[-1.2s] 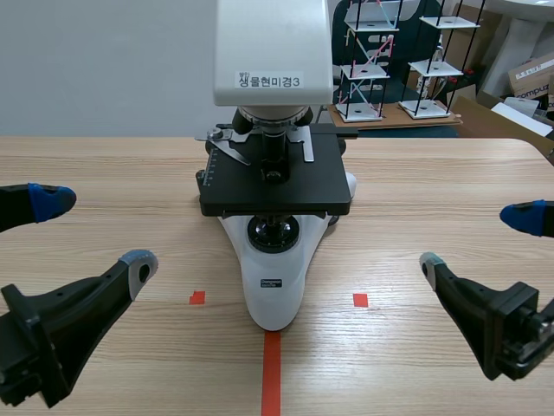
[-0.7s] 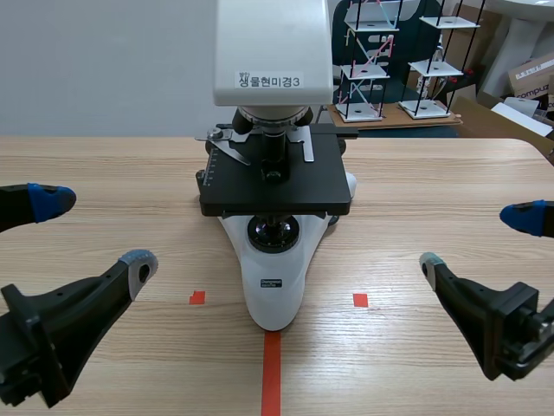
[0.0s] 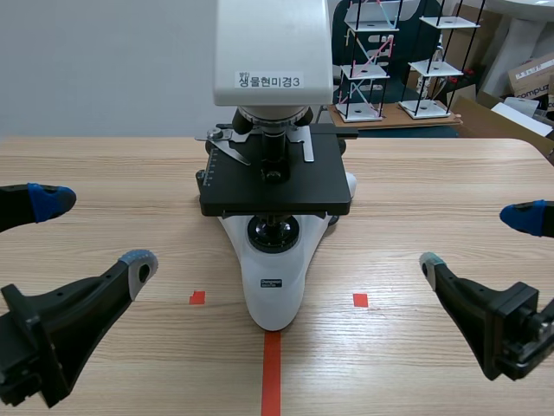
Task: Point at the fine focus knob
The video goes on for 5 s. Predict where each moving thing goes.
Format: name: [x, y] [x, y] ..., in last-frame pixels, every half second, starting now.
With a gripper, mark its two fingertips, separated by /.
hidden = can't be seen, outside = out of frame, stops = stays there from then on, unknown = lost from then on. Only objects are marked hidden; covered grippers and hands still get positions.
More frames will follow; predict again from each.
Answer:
robot's right gripper: [433, 265]/[511, 217] [447, 256]/[502, 223] [497, 210]/[497, 210] [499, 195]/[499, 195] [439, 162]/[439, 162] [413, 143]/[413, 143] [410, 148]/[411, 148] stops

